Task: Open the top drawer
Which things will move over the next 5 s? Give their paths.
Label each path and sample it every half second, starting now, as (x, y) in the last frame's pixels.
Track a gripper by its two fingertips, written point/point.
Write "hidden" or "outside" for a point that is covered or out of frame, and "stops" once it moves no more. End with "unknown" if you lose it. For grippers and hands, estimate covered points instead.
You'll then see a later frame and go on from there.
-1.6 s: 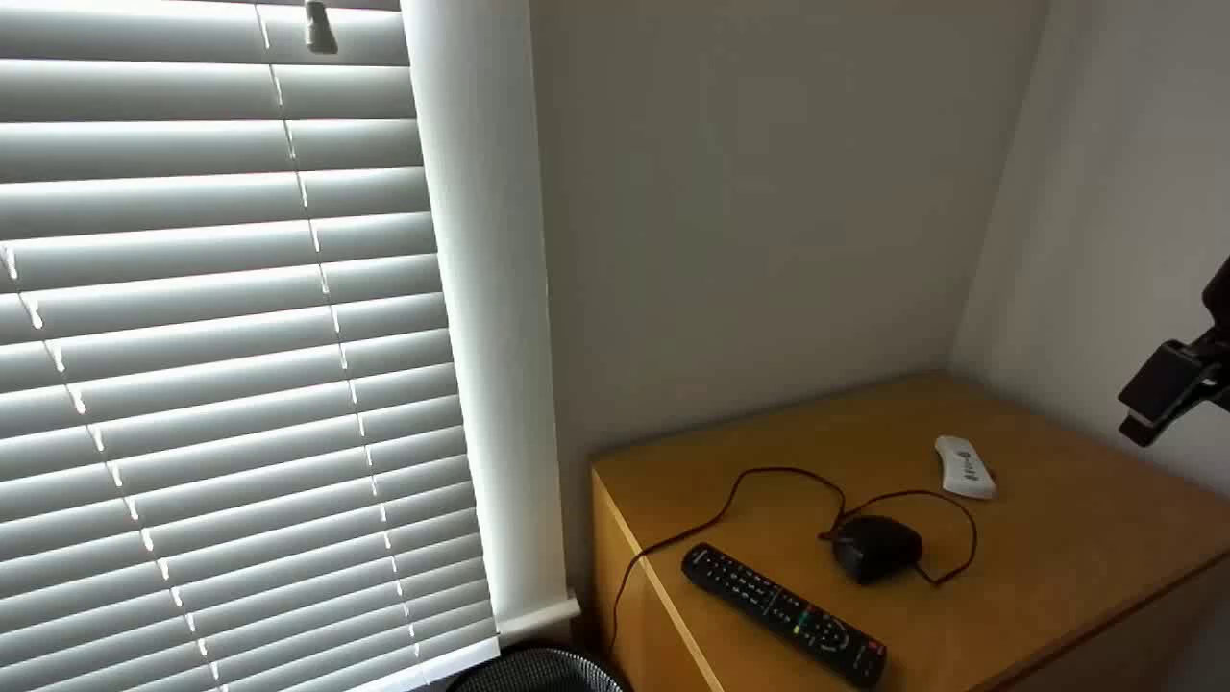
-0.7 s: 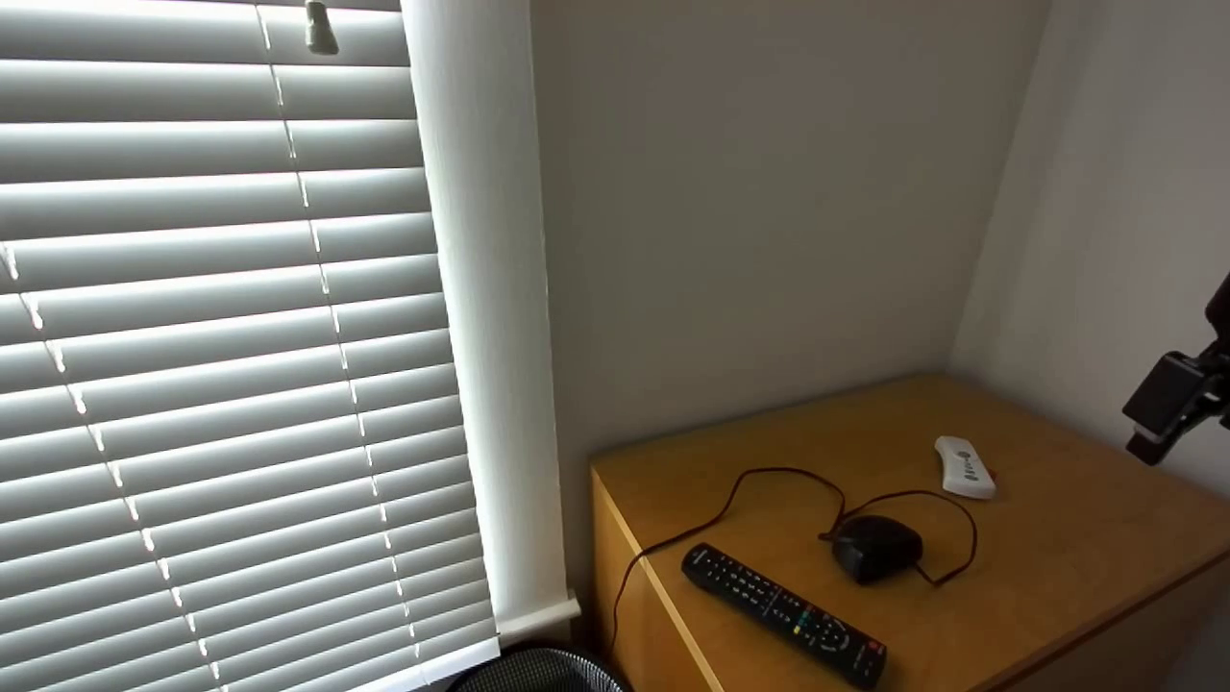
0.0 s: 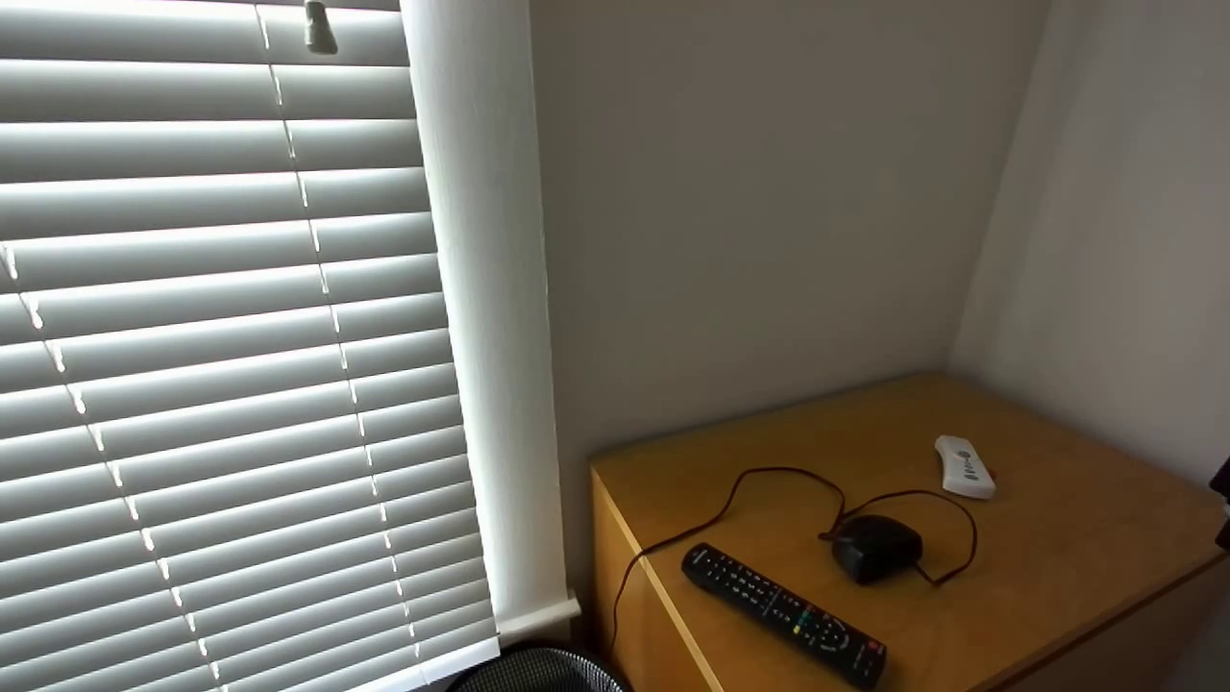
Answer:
black robot gripper: (1226, 550)/(1217, 538) outside outside outside outside outside outside (1183, 663)/(1211, 690) (1157, 641)/(1181, 690) (1143, 620)/(1166, 690) (1133, 611)/(1153, 686)

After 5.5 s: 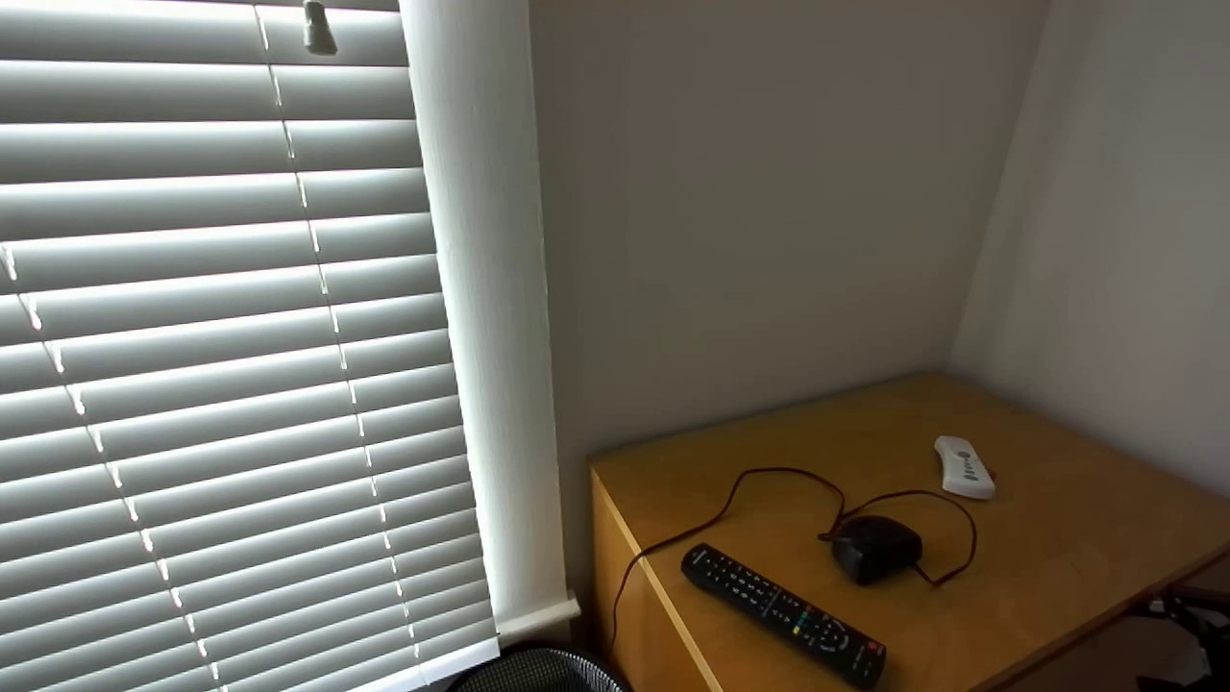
wooden top drawer: (1126, 650) (1126, 650) (1131, 652) (1143, 658) (1155, 657) stops
black robot gripper: (1124, 609)/(1138, 682) (1127, 611)/(1153, 684) (1138, 616)/(1171, 687) (1164, 631)/(1193, 690) outside outside outside outside outside outside outside

